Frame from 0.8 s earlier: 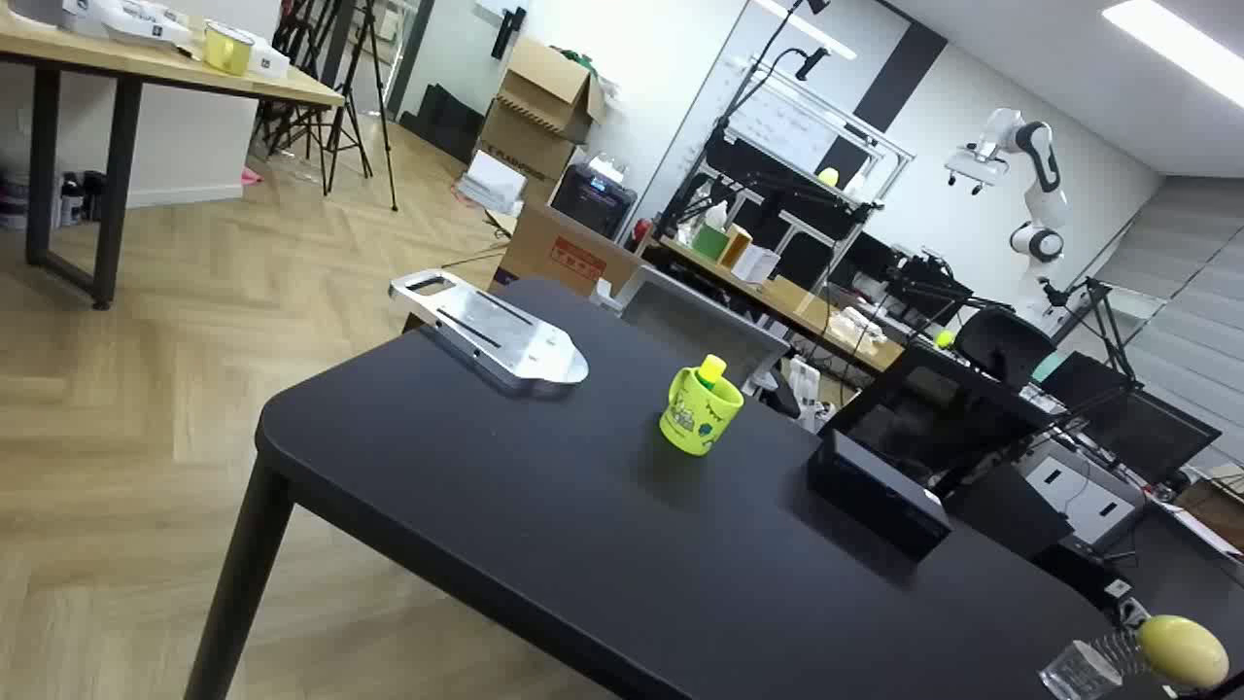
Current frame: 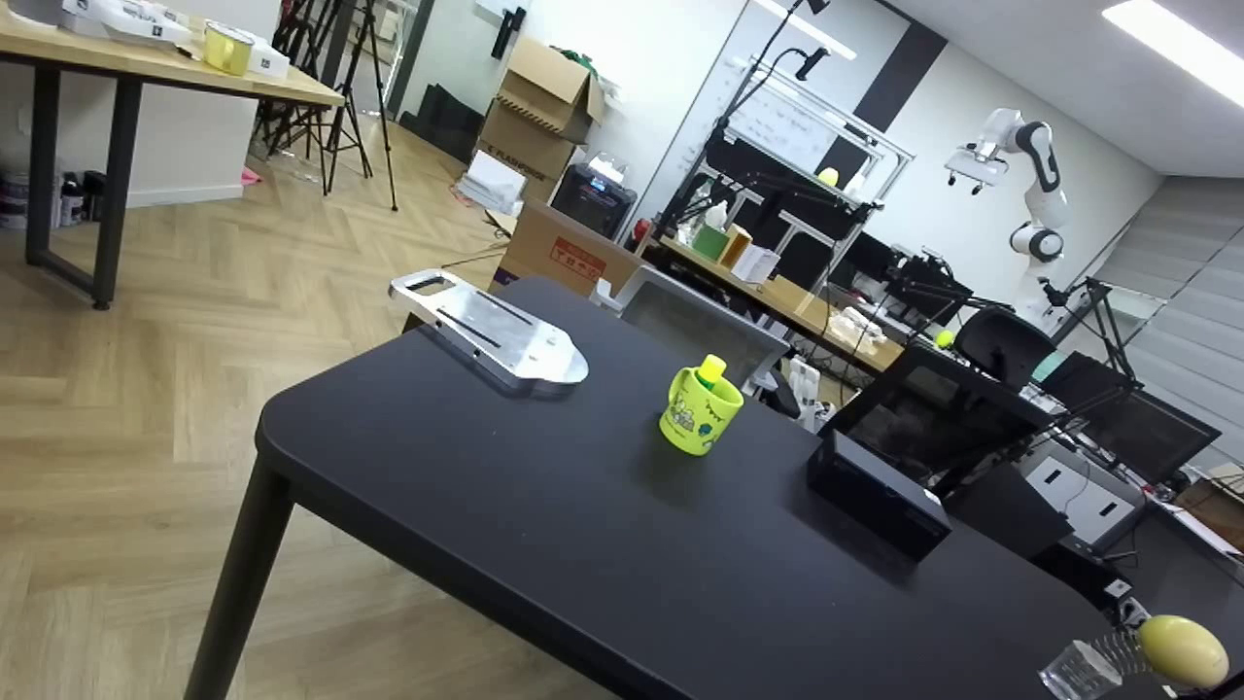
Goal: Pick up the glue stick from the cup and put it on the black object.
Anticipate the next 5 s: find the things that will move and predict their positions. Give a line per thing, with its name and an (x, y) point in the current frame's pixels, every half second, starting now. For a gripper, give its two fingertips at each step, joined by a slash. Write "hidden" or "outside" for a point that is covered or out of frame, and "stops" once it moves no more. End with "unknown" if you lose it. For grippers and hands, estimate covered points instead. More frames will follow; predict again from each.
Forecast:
black robot gripper: outside outside (1085, 469)/(1133, 488) (1023, 428)/(1068, 448) (956, 392)/(998, 411) (887, 356)/(927, 376) (818, 321)/(855, 340) (818, 324)/(855, 344) (808, 350)/(847, 368) (761, 343)/(798, 357) (725, 335)/(763, 344)

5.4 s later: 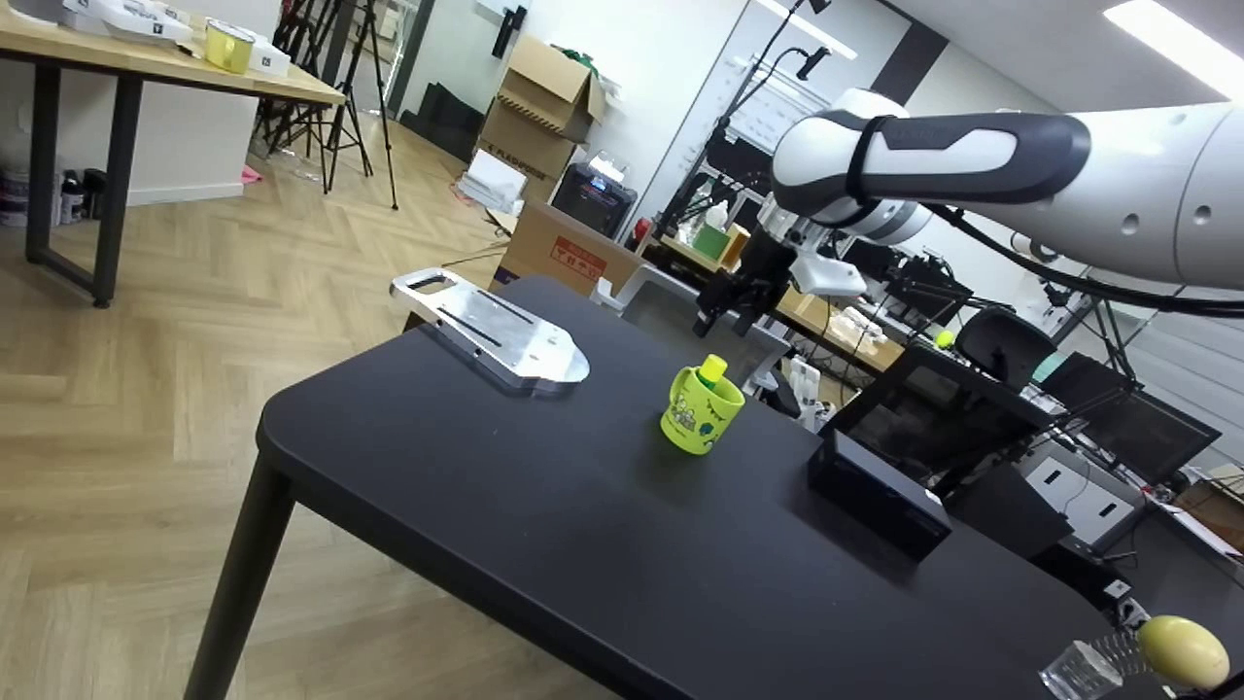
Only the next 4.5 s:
green and yellow glue stick: (698, 393) (699, 393) (702, 391) (726, 370) (796, 334) (886, 381) (918, 417) (916, 437) stops
black robot gripper: (700, 331)/(739, 334) (702, 347)/(733, 350) (705, 360)/(731, 362) (727, 341)/(754, 341) (801, 303)/(828, 305) (892, 350)/(917, 355) (926, 389)/(952, 395) (924, 409)/(951, 415) (918, 416)/(948, 422) (912, 413)/(954, 423)

